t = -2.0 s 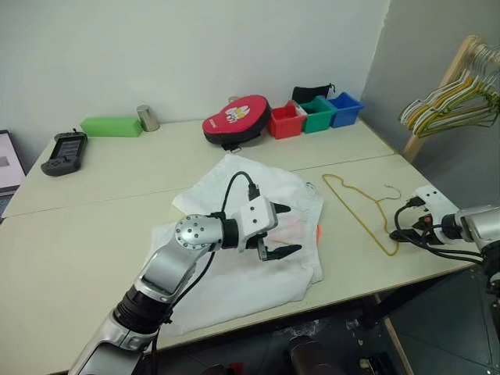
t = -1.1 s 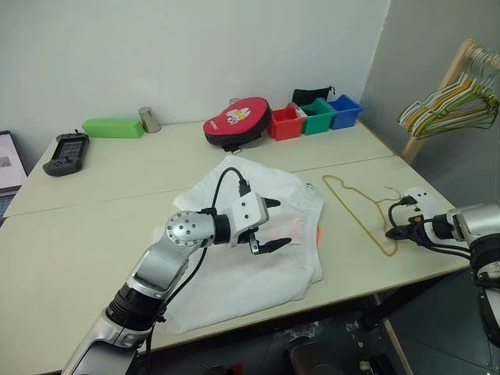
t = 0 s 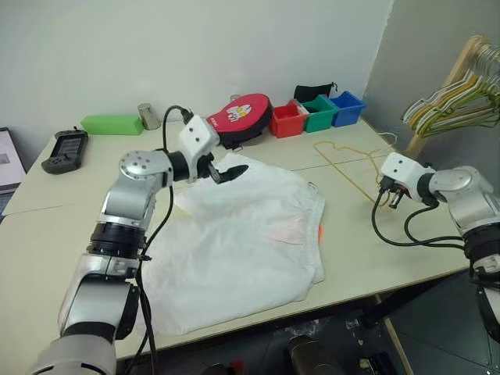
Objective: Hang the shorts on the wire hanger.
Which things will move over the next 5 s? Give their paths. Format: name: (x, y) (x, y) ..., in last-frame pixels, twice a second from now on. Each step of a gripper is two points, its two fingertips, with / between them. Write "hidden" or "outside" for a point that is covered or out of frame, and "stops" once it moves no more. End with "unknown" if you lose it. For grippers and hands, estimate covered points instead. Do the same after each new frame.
yellow wire hanger: (358, 166) (320, 143) (298, 148) (283, 151) (273, 152) (275, 160) (279, 171) (284, 174) (285, 175) (286, 169) (303, 173)
white shorts: (234, 245) (234, 245) (228, 247) (221, 250) (216, 252) (217, 252) (221, 251) (224, 248) stops
left gripper: (237, 136)/(249, 166) (233, 112)/(247, 144) (238, 134)/(247, 155) (239, 158)/(243, 171) (240, 172)/(240, 178) (239, 173)/(240, 178) (242, 172)/(243, 178) (249, 169)/(250, 175) (248, 170)/(249, 176) (249, 162)/(250, 175) (249, 153)/(252, 185)
right gripper: (380, 182)/(380, 187) (360, 159)/(359, 155) (343, 159)/(342, 155) (330, 158)/(330, 154) (322, 156)/(321, 153) (325, 155)/(322, 166) (331, 156)/(323, 188) (332, 164)/(322, 193) (332, 173)/(328, 185) (331, 181)/(329, 185) (345, 204)/(343, 208)

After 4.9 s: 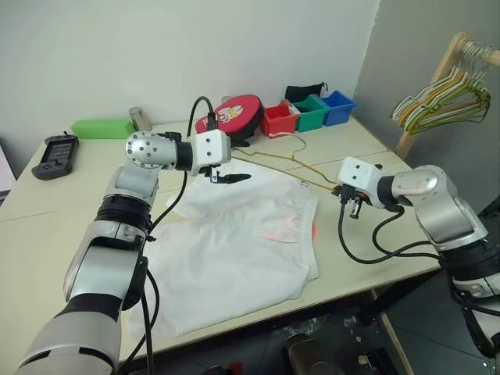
yellow wire hanger: (287, 162) (364, 214) (382, 254) (386, 247) (387, 249) (385, 250) (373, 246) (362, 242) (353, 233) (346, 225) (340, 208)
white shorts: (224, 248) (229, 245) (233, 244) (237, 243) (244, 242) (246, 241) (246, 240) (245, 239) (244, 239) (241, 238) (238, 237)
left gripper: (250, 144)/(252, 176) (245, 189)/(255, 222) (252, 206)/(267, 239) (250, 208)/(265, 240) (247, 210)/(262, 242) (247, 212)/(261, 244) (246, 214)/(261, 246) (246, 215)/(260, 248) stops
right gripper: (333, 188)/(331, 193) (393, 266)/(392, 270) (399, 313)/(399, 317) (383, 300)/(383, 304) (382, 302)/(382, 305) (380, 301)/(380, 305) (370, 296)/(370, 300) (359, 292)/(359, 295) (352, 282)/(352, 285) (349, 276)/(349, 279) (346, 261)/(346, 264)

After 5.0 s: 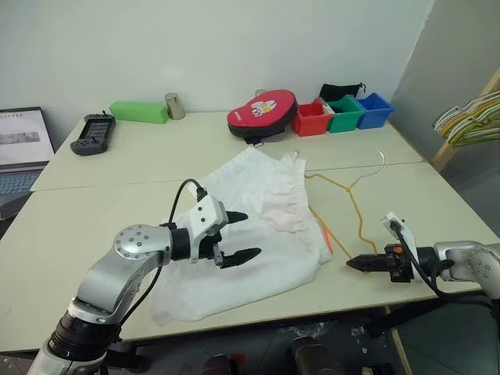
yellow wire hanger: (340, 208) (312, 210) (312, 204) (343, 210) (362, 242) (346, 241) (332, 237) (340, 217) (343, 233) (334, 221) (324, 199)
right gripper: (346, 261)/(346, 264) (337, 259)/(337, 263) (342, 248)/(341, 251) (365, 263)/(364, 266) (392, 295)/(391, 299) (381, 281)/(380, 284) (370, 269)/(369, 273) (368, 259)/(366, 263) (374, 280)/(372, 284) (363, 268)/(362, 271) (348, 249)/(348, 252)

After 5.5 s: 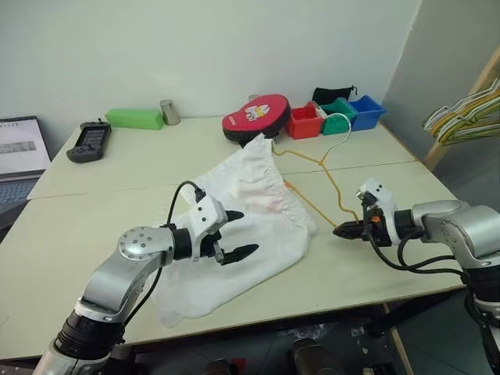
yellow wire hanger: (315, 178) (304, 167) (304, 186) (288, 191) (285, 191) (287, 191) (289, 192) stops
white shorts: (230, 234) (223, 229) (227, 234) (223, 237) (218, 238) (215, 238) stops
left gripper: (245, 215)/(259, 246) (209, 120)/(227, 153) (212, 134)/(225, 167) (229, 148)/(227, 181) (235, 160)/(232, 181) (235, 162)/(235, 174) (238, 160)/(238, 172) (242, 159)/(239, 175) (242, 161)/(241, 173) (243, 162)/(245, 173) (247, 161)/(246, 171)
right gripper: (334, 230)/(333, 233) (327, 215)/(326, 218) (334, 226)/(334, 230) (327, 219)/(325, 223) (324, 217)/(322, 221) (325, 217)/(324, 221) (325, 219)/(324, 223) (324, 221)/(322, 225) stops

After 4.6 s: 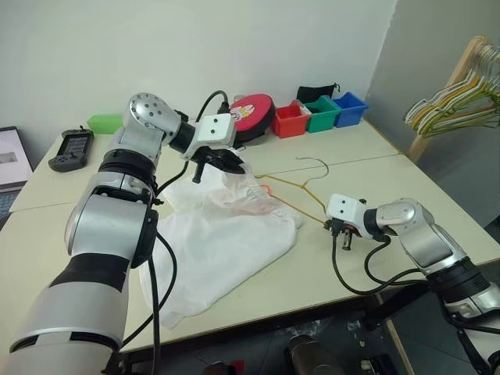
yellow wire hanger: (293, 195) (291, 195) (291, 194) (291, 194) (293, 194) (293, 197) (292, 203) (291, 208) (291, 206) (297, 203) (292, 205)
left gripper: (244, 162)/(245, 173) (248, 160)/(246, 171) (246, 161)/(246, 170) (246, 162)/(246, 171) (246, 162)/(246, 171) (246, 164)/(244, 176) (243, 172)/(240, 187) (240, 180)/(235, 198) (238, 184)/(238, 192) (248, 175)/(249, 184) (244, 179)/(244, 187)

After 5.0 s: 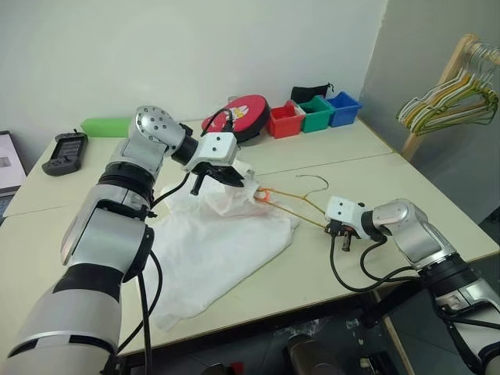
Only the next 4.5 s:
yellow wire hanger: (292, 205) (291, 202) (288, 201) (278, 198) (279, 197) (280, 197) (272, 195) (255, 156) stops
left gripper: (244, 179)/(244, 187) (244, 163)/(237, 187) (246, 171)/(234, 203) (243, 183)/(236, 208) (239, 189)/(239, 198) (241, 195)/(242, 201) (233, 206)/(234, 211) (220, 202)/(221, 205) (217, 202)/(218, 205) (216, 202)/(217, 205)
right gripper: (326, 227)/(324, 230) (322, 224)/(320, 228) (320, 223)/(319, 227) (316, 218)/(314, 222) (313, 217)/(311, 222) (308, 210)/(304, 224) (322, 199)/(312, 226) (326, 219)/(311, 233) (284, 224)/(272, 234) (272, 234)/(269, 238)

